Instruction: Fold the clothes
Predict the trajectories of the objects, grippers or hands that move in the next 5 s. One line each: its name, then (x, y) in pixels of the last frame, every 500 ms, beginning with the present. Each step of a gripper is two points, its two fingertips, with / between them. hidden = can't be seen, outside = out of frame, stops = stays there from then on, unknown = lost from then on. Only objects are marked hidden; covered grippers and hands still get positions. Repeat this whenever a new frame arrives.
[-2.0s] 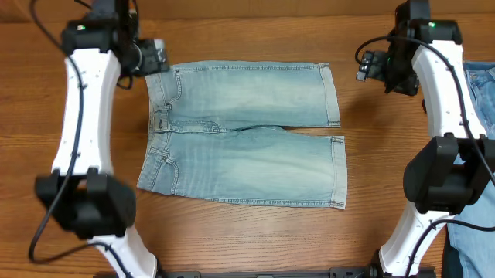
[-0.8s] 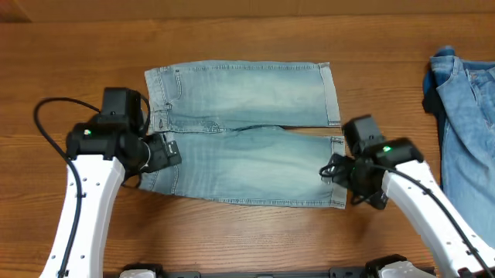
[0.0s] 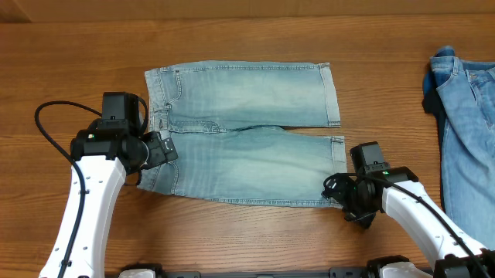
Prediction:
light blue denim shorts: (242, 134) (242, 134) (242, 134) (242, 134) (242, 133) (243, 133) (241, 131) (236, 127) (231, 124) (227, 112) (222, 100)
robot's left gripper: (132, 167)/(170, 151) (132, 167)/(170, 150) (126, 170)/(162, 149) (136, 180)/(169, 160) (139, 195)/(172, 175) (140, 192)/(171, 172) (158, 185)/(159, 184) (152, 176)/(154, 175) (152, 171)/(153, 170) (147, 154)/(149, 153) (144, 137)/(146, 136)
robot's right gripper: (324, 196)/(349, 218) (333, 197)/(344, 207) (336, 200)/(338, 202) (336, 198)/(338, 199) (336, 196)/(339, 198) (336, 196)/(339, 198) (337, 196)/(338, 197) (340, 182)/(341, 183) (344, 139)/(345, 140) (334, 94)/(335, 95) (326, 75)/(327, 76)

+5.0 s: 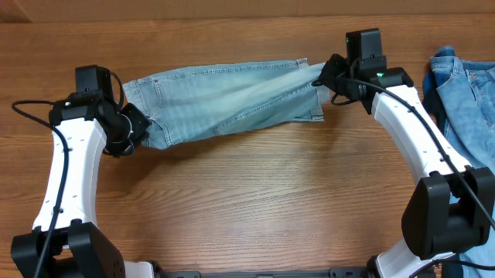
light blue denim shorts: (222, 100) (222, 93) (217, 95) (213, 95) (213, 95) (215, 95) (216, 95) (215, 95) stops
robot's left gripper: (144, 137)/(146, 136) (138, 121)/(141, 118) (133, 118)/(137, 115) (107, 105)/(134, 85) (131, 77)/(153, 73) (142, 85)/(164, 100) (143, 87)/(163, 109) (140, 70)/(159, 96) (141, 78)/(157, 104) (143, 90)/(144, 91) (140, 73)/(140, 73)
robot's right gripper: (326, 75)/(327, 76) (328, 66)/(328, 66) (303, 61)/(304, 62) (280, 55)/(305, 65) (295, 52)/(331, 58) (319, 77)/(357, 84) stops

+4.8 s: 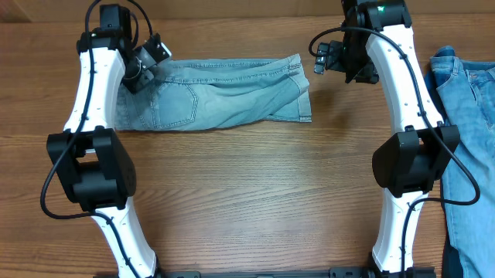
robot's left gripper: (140, 79)/(140, 80) (142, 79)/(143, 79) (114, 61)/(144, 78) (144, 71)/(148, 71) (135, 90)/(141, 89) (133, 88)/(140, 86) (130, 89)/(138, 87) (134, 88)/(134, 88) (137, 96)/(137, 96) stops
robot's right gripper: (319, 74)/(356, 81) (319, 74)/(356, 82) (319, 74)/(356, 81) (309, 75)/(345, 78) (285, 91)/(315, 86) (284, 84)/(313, 77) (292, 83)/(310, 79) (296, 87)/(303, 86) (303, 93)/(303, 93) (304, 100)/(304, 100) (305, 99)/(315, 99)

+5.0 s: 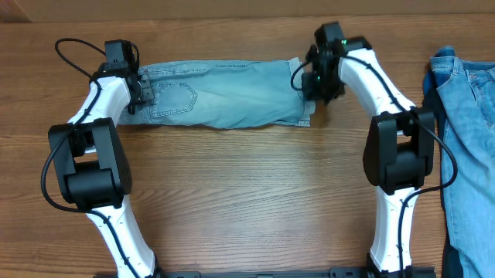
light blue denim shorts: (217, 94) (216, 94) (215, 94) (215, 94) (226, 91) (242, 86) (240, 87) (232, 90) (225, 93) stops
robot's left gripper: (136, 96)/(137, 96) (139, 95)/(139, 95) (191, 70)/(191, 70) (183, 77)/(184, 77) (155, 53)/(158, 52) (200, 78)/(201, 78) (187, 110)/(189, 110) (168, 112)/(169, 111) (126, 77)/(149, 71) (120, 89)/(151, 83) (123, 98)/(150, 93)
robot's right gripper: (305, 99)/(315, 99) (290, 56)/(290, 56) (248, 90)/(248, 90) (263, 76)/(263, 76) (305, 67)/(305, 67) (274, 84)/(279, 83) (284, 112)/(288, 112) (316, 106)/(323, 107) (343, 78)/(357, 81) (309, 111)/(331, 117) (294, 115)/(295, 115)

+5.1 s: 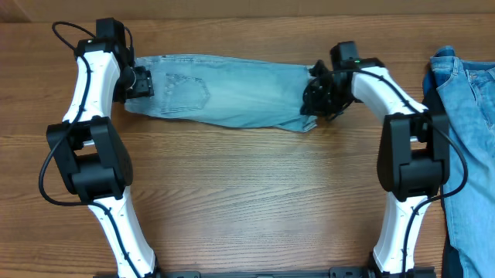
light blue denim shorts: (224, 92) (269, 91) (260, 90) (248, 89) (236, 88) (225, 86) (215, 86) (208, 86) (206, 88) stops
robot's left gripper: (124, 98)/(149, 94) (136, 83)/(152, 79) (180, 99)/(186, 99) (183, 98)/(183, 98) (194, 78)/(194, 78) (145, 83)/(145, 83) (144, 88)/(144, 88) (144, 89)/(144, 89) (144, 89)/(144, 88) (139, 78)/(144, 76) (155, 90)/(179, 79)
robot's right gripper: (302, 113)/(303, 113) (351, 108)/(352, 108) (339, 106)/(340, 106) (326, 85)/(326, 85) (294, 80)/(295, 80) (252, 87)/(252, 86) (216, 93)/(216, 93) (201, 95)/(202, 95) (188, 101)/(197, 91) (215, 79)/(239, 65) (311, 65)/(348, 62)

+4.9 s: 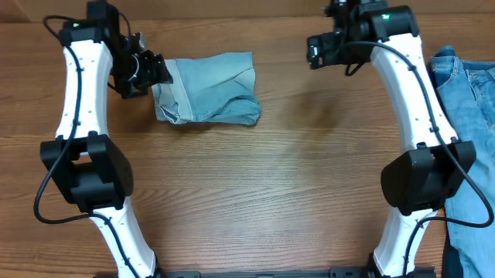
robot's left gripper: (150, 93)/(174, 81) (152, 84)/(179, 77) (162, 91)/(185, 84) (175, 84)/(177, 83) (169, 70)/(169, 70) (142, 78)/(160, 78) (161, 90)/(182, 86) (175, 87)/(176, 86) (143, 91)/(162, 88) (186, 108)/(186, 108) (187, 128)/(187, 128)
robot's right gripper: (307, 61)/(344, 57) (309, 72)/(345, 70) (309, 73)/(345, 70) (309, 74)/(345, 71) (309, 75)/(345, 72) (309, 76)/(345, 73) (309, 76)/(345, 73) (310, 76)/(346, 73) (304, 75)/(332, 73) (247, 90)/(247, 90) (223, 91)/(223, 91)

